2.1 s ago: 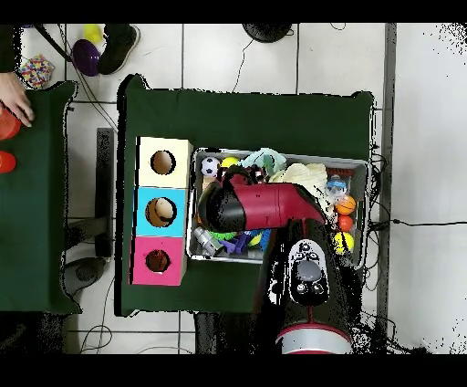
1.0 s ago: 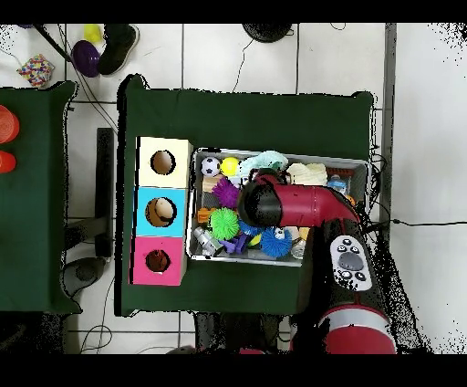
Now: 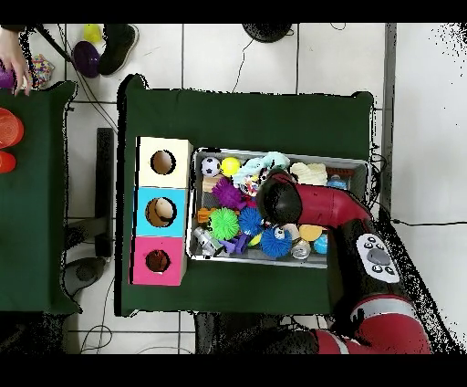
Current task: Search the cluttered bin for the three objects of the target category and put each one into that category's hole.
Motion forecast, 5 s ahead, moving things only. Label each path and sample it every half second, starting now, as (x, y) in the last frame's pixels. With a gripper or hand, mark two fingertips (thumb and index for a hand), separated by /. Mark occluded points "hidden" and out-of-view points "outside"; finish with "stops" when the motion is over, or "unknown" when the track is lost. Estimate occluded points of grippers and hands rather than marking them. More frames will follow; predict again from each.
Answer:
light blue cloth: (263, 169) (263, 169) (264, 169) (270, 172) (273, 174) (279, 177) (298, 185) (322, 193) (328, 193) (328, 192) (320, 190)
cream cloth: (307, 184) (306, 183) (307, 183) (310, 184) (312, 184) (318, 186) (329, 189) (338, 194) (344, 196) stops
crumpled polka-dot paper: (256, 188) (255, 188) (257, 189) (270, 192) (278, 193) (290, 198) (315, 212) (341, 227) (352, 224) (348, 219) (338, 216)
orange cup: (4, 162) (6, 198) (24, 215) (45, 213) (64, 214) (21, 220) (1, 226) hidden hidden (1, 227) (1, 227)
human hand: (4, 72)/(16, 95) (1, 133)/(12, 141) (13, 124)/(17, 134) (76, 158)/(92, 178) (71, 200)/(72, 224) (22, 207)/(22, 233) (0, 219)/(0, 244) (0, 232)/(0, 255) (0, 252)/(0, 275) outside outside
gripper: (272, 171)/(285, 173) (274, 170)/(274, 170) (275, 172)/(275, 172) (291, 185)/(291, 185) (299, 187)/(299, 187) (309, 192)/(309, 192) (337, 207)/(337, 207) (364, 215)/(364, 215) (367, 210)/(367, 210) (363, 205)/(363, 205) (350, 200)/(350, 200)

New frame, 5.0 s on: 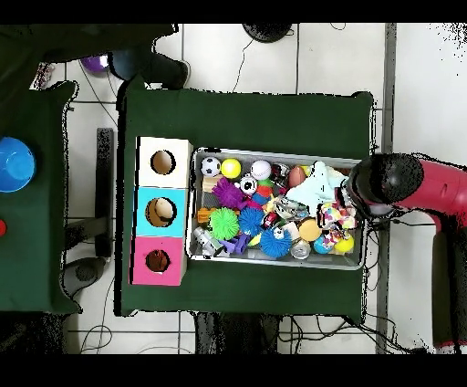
cream cloth: (343, 196) (343, 196) (349, 202) (348, 202) (347, 202) (343, 202) (338, 203) stops
crumpled polka-dot paper: (338, 216) (330, 221) (311, 250) stops
human hand: outside outside outside outside (1, 174)/(16, 183) (23, 121)/(46, 134) outside outside outside outside outside
gripper: (349, 199)/(349, 199) (337, 200)/(350, 196) (334, 199)/(348, 195) (314, 194)/(328, 189) (293, 187)/(306, 182) (285, 187)/(298, 183) (273, 195)/(286, 191) (268, 200)/(281, 196) (268, 200)/(280, 196) (268, 198)/(280, 195) (269, 194)/(281, 191)

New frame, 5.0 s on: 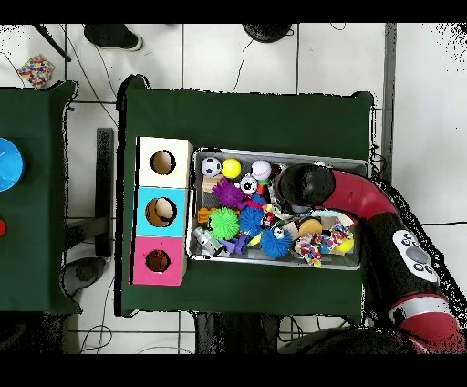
light blue cloth: (321, 194) (324, 190) (327, 189) stops
gripper: (268, 195)/(281, 191) (272, 193)/(284, 190) (269, 200)/(281, 197) (271, 205)/(283, 202) (273, 204)/(285, 202) (273, 200)/(285, 199) (271, 199)/(282, 198) (259, 204)/(271, 202) (258, 211)/(270, 208) (263, 215)/(276, 213) (266, 216)/(278, 214)

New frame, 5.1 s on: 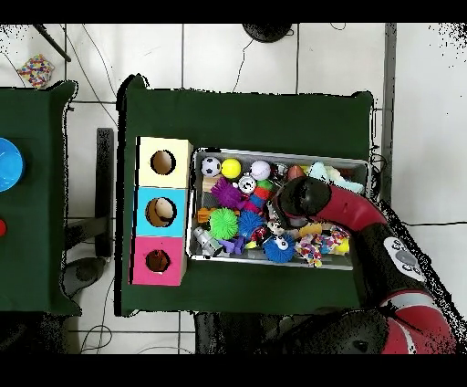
gripper: (267, 216)/(279, 214) (275, 217)/(275, 217) (276, 219)/(276, 219) (274, 215)/(274, 215) (278, 212)/(278, 212) (289, 210)/(289, 210) (280, 211)/(280, 211) (259, 213)/(259, 213) (264, 218)/(264, 218) (269, 218)/(269, 218) (272, 215)/(272, 215)

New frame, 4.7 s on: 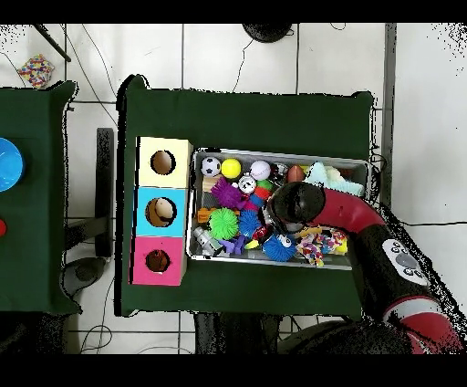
gripper: (269, 217)/(269, 217) (273, 214)/(273, 214) (267, 215)/(279, 212) (267, 213)/(279, 209) (271, 197)/(283, 195) (270, 198)/(282, 195) (266, 201)/(278, 199) (266, 201)/(278, 199) (272, 201)/(272, 201) (271, 203)/(271, 203) (272, 208)/(272, 208)

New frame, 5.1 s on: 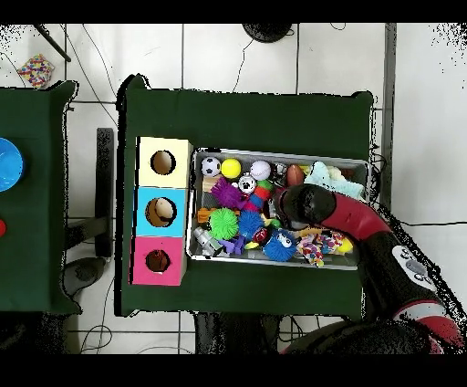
yellow plush toy with loop: (272, 213) (279, 237) (296, 231) (298, 220) (276, 235) (254, 249) (233, 252) (208, 264) (186, 279) (180, 285) (176, 285)
blue spiky ball with eyes: (280, 245) (281, 246) (277, 243) (274, 239) (272, 237) stops
gripper: (271, 206)/(271, 206) (279, 227)/(279, 227) (296, 225)/(296, 225) (306, 210)/(306, 210) (292, 219)/(292, 219) (267, 236)/(267, 236) (249, 240)/(249, 240) (223, 247)/(223, 247) (198, 266)/(198, 266) (190, 269)/(190, 269) (185, 267)/(185, 267)

